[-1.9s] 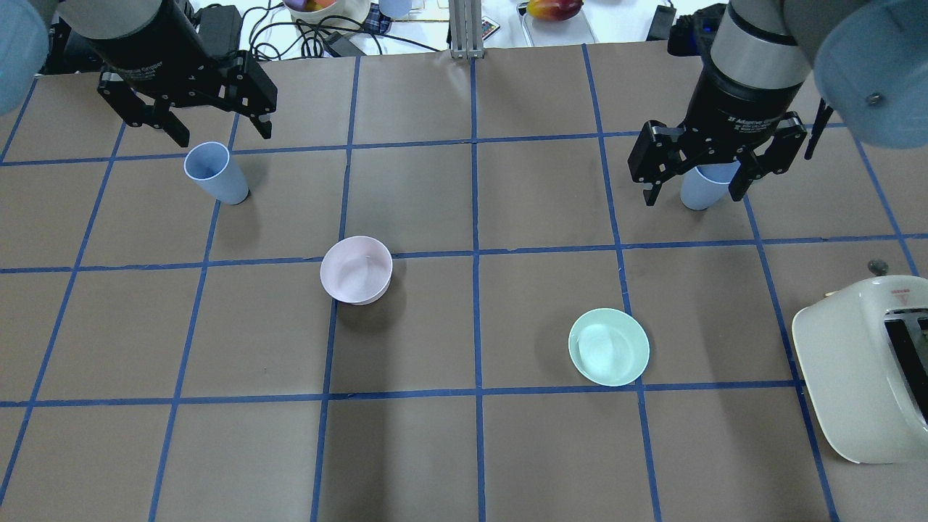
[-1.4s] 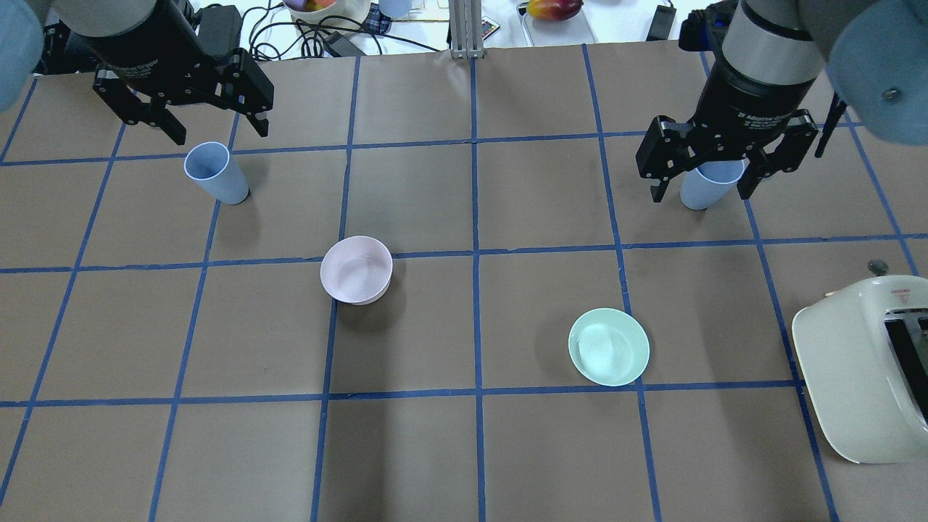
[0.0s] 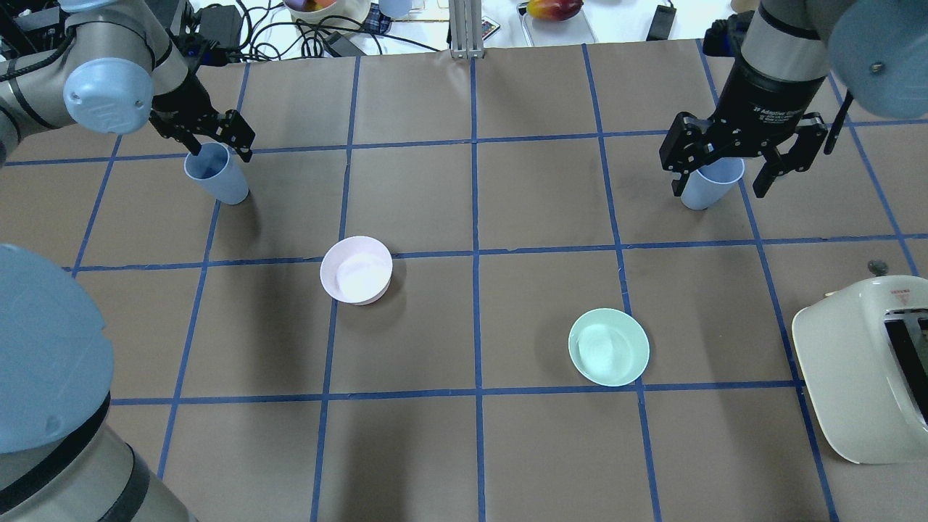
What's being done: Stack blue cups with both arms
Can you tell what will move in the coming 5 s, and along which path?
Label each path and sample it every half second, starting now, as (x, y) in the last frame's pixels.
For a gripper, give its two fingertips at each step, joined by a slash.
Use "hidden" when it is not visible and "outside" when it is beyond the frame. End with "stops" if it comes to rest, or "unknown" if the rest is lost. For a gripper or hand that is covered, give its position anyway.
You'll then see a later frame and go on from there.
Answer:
blue cup: (218, 173) (218, 173) (220, 170) (265, 156) (387, 174) (448, 250) (469, 289) (476, 289) stops
blue cup: (710, 177) (710, 177) (710, 177) (710, 177) (711, 177) (715, 179) (720, 181) (717, 178) (695, 174) (643, 183) (589, 193)
robot's left gripper: (200, 151)/(247, 157) (218, 168)/(252, 173) (233, 162)/(235, 162) (282, 136)/(284, 136) (411, 157)/(414, 156) (481, 233)/(484, 233) (489, 274)/(492, 274) (496, 276)/(499, 276) (487, 279)/(506, 275) (426, 231)/(481, 218) (309, 170)/(371, 162)
robot's right gripper: (678, 190)/(753, 192) (720, 173)/(786, 172) (721, 143)/(778, 135) (724, 155)/(777, 146) (721, 165)/(769, 158) (738, 170)/(748, 168) (744, 172)/(747, 171) (744, 169)/(747, 168) (731, 159)/(734, 159) (703, 152)/(706, 152) (620, 181)/(624, 181)

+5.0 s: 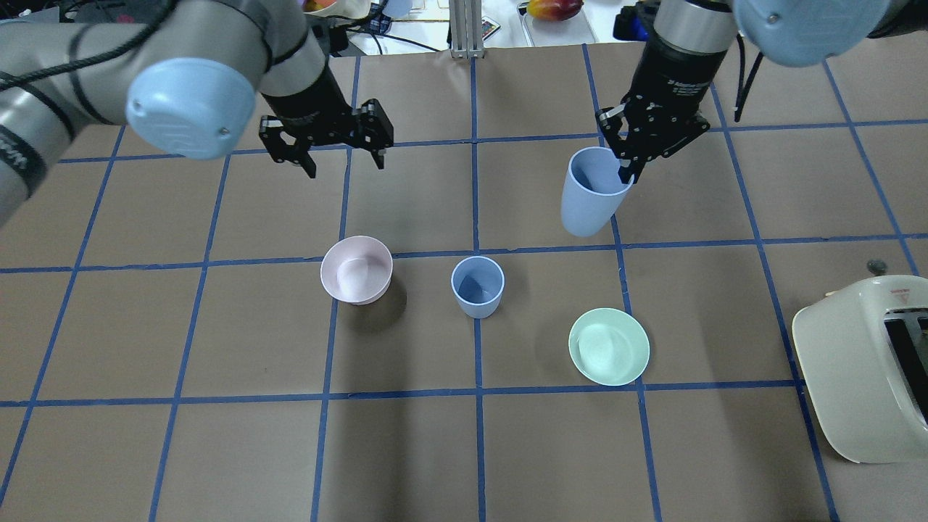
blue cup: (594, 191) (512, 219) (488, 230) (472, 250) (474, 253) (482, 275) stops
robot's left gripper: (317, 172)/(378, 164) (239, 155)/(309, 151) (210, 162)/(284, 161) (205, 163)/(280, 161) stops
robot's right gripper: (626, 179)/(629, 179) (543, 209)/(546, 209) (502, 232)/(506, 232) (499, 242)/(503, 242) (502, 244)/(505, 244) (501, 246)/(509, 246) (491, 230)/(539, 231) (566, 166)/(634, 168) (648, 142)/(719, 142) (668, 156)/(747, 159) (678, 157)/(760, 159)

